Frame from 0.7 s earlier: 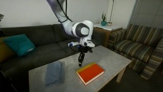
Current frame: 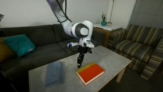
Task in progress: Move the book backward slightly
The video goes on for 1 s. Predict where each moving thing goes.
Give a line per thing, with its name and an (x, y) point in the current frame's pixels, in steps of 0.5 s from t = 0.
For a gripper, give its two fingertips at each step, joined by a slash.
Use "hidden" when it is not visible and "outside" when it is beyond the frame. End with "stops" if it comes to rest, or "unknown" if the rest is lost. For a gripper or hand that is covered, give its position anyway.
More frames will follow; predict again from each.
gripper: (79, 68)/(80, 66) (79, 67)/(81, 63) (79, 64)/(81, 60)

